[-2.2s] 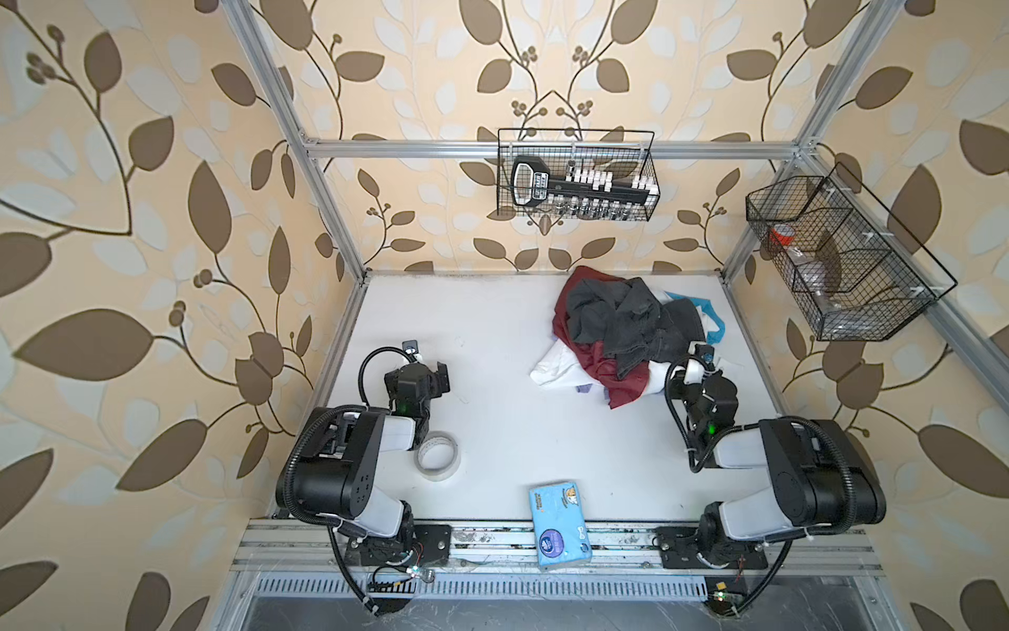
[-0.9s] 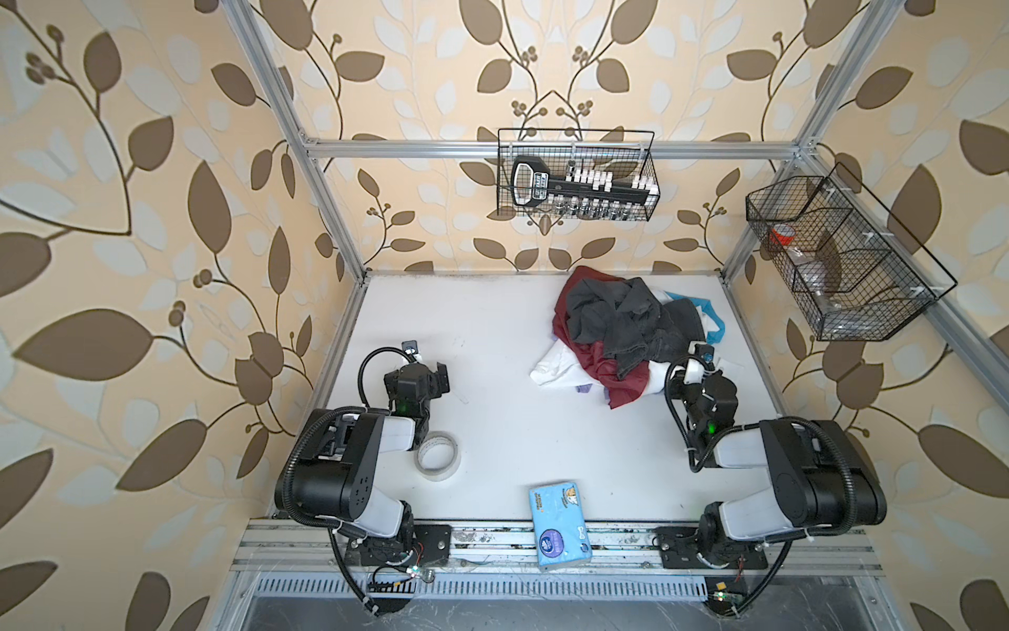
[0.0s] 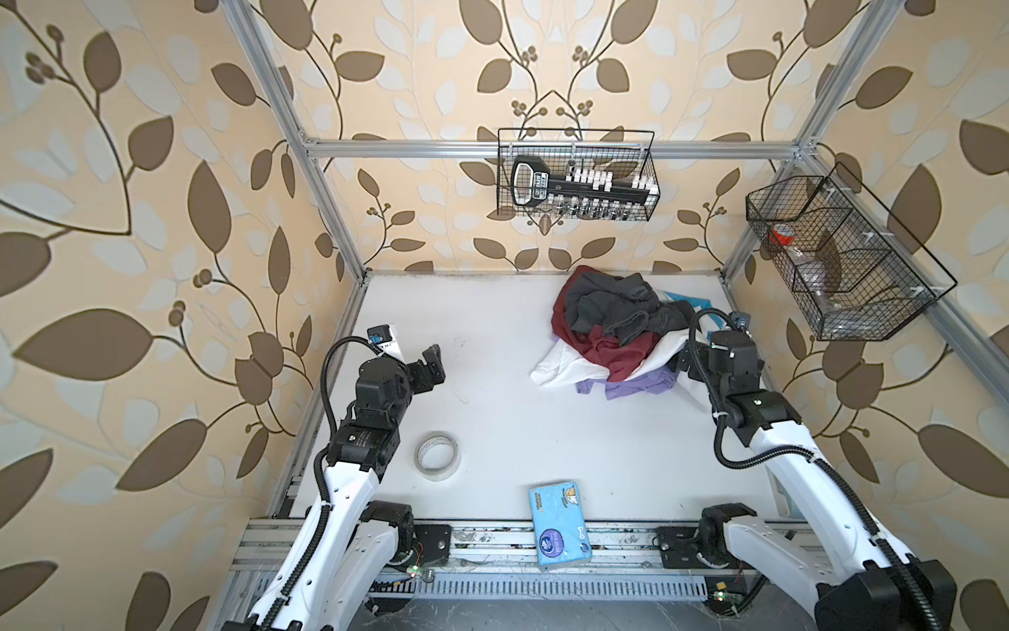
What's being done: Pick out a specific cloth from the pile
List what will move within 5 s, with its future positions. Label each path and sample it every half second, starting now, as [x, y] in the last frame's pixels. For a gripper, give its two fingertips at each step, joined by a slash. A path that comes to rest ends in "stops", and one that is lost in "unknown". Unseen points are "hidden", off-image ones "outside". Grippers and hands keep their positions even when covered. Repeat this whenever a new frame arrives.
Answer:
maroon shirt: [604, 333] [605, 339] [610, 339] [613, 339] [615, 339] [614, 334] [624, 320] [639, 319] [630, 339] stops
dark grey cloth: [626, 309] [629, 321] [631, 323] [632, 323] [632, 323] [631, 312] [639, 273] [644, 260] [624, 300] stops
left gripper: [402, 350]/[437, 345] [447, 370]/[470, 369] [461, 375]/[482, 376] stops
right gripper: [678, 347]/[713, 347] [673, 351]/[702, 344] [624, 379]/[646, 368] [598, 383]/[617, 371] [593, 372]/[610, 361] [610, 350]/[628, 341] [654, 296]/[672, 288] [669, 275]/[688, 267] [649, 307]/[666, 300] [649, 318]/[664, 310] [652, 325]/[666, 315]

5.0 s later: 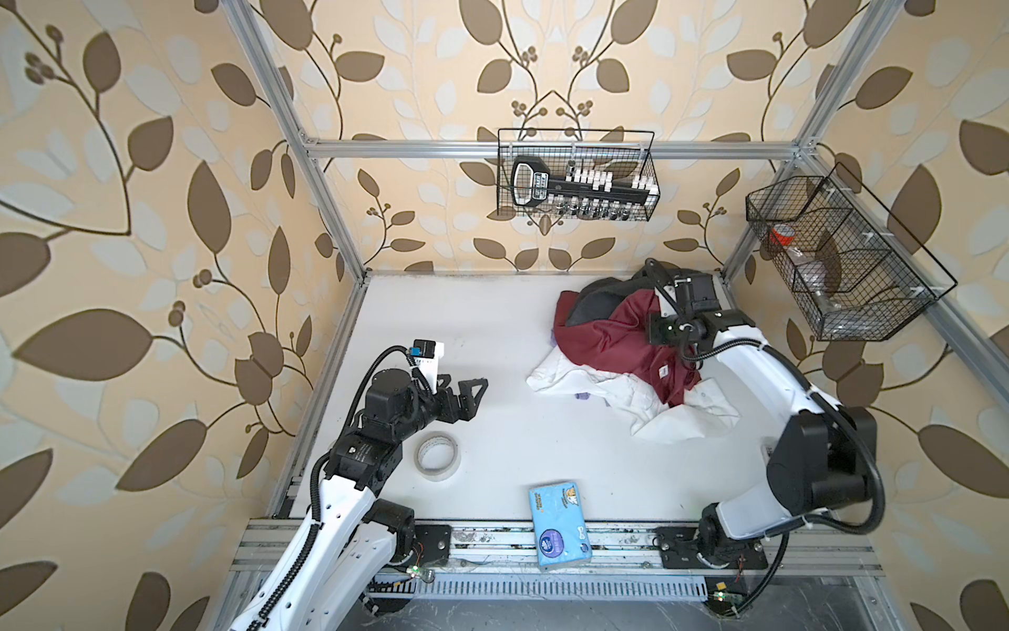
maroon shirt: [629, 339] [663, 297] [703, 237] [709, 190] [645, 179] [575, 239] [487, 259] [472, 282] [463, 348] [465, 361] [464, 364]
dark grey cloth: [624, 300] [631, 298] [635, 304] [643, 307] [656, 306] stops
left gripper: [468, 379]/[489, 380] [465, 378]/[488, 380] [456, 376]/[485, 380] [448, 375]/[482, 380] [443, 374]/[479, 378] [439, 372]/[475, 377] [432, 369]/[469, 374] stops
right gripper: [648, 328]/[662, 319] [703, 264]/[722, 255] [756, 175]/[777, 167] [780, 100]/[802, 92] [736, 64]/[759, 52] [638, 95]/[655, 82] [507, 148]/[515, 140] [482, 200]/[490, 193] [462, 301]/[467, 295] [472, 344]/[475, 336] [474, 372]/[478, 364]

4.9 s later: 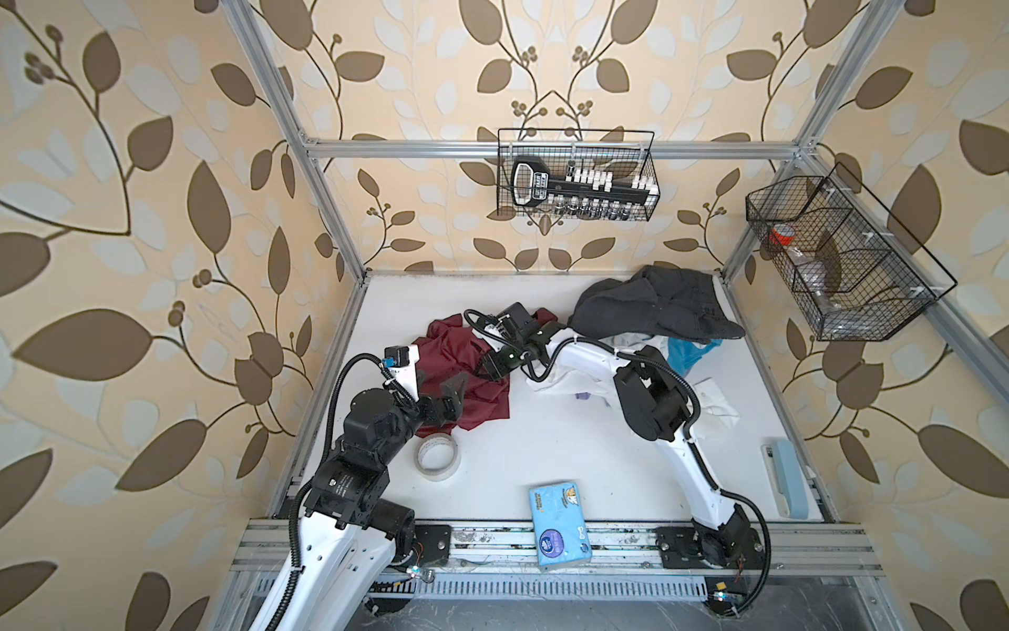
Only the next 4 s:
maroon shirt: [465, 364] [454, 353] [446, 339] stops
left gripper: [429, 369]/[465, 374] [429, 369]/[466, 373] [428, 369]/[465, 374] [427, 369]/[465, 374] [426, 368]/[463, 372] [410, 368]/[454, 369] [397, 378]/[450, 376] [390, 375]/[443, 370] [389, 369]/[441, 364]
right gripper: [476, 372]/[481, 364] [465, 360]/[468, 352] [456, 342]/[459, 334] [443, 338]/[444, 329] [475, 351]/[478, 335] [575, 349]/[592, 337] [652, 356]/[692, 353] [658, 359]/[707, 361] [653, 359]/[703, 364]

